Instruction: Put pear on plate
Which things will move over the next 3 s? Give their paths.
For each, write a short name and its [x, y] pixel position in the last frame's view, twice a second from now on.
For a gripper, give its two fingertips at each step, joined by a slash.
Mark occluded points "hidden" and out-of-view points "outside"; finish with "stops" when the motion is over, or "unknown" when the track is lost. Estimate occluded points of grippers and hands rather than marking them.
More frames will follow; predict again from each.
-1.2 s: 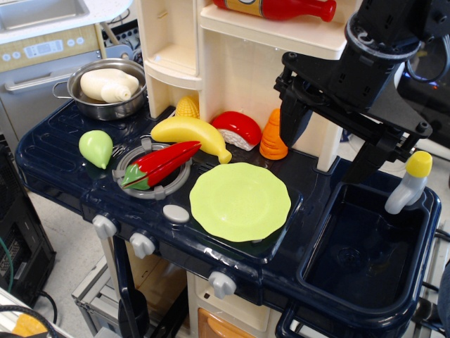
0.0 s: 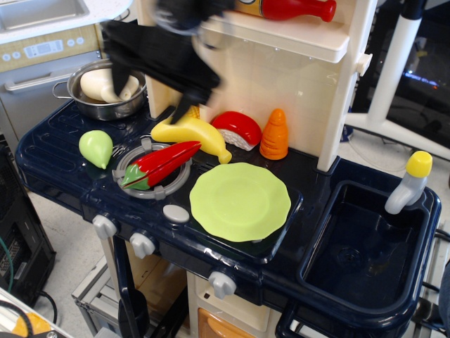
light green toy pear: [96, 148] [96, 148] [96, 148] [97, 148] [94, 149] [125, 111] [226, 167]
black robot gripper: [117, 96]/[172, 124] [74, 106]/[127, 124] [65, 123]/[115, 133] [72, 140]/[119, 146] [75, 152]/[115, 153] [100, 111]/[148, 116] [198, 171]/[251, 163]

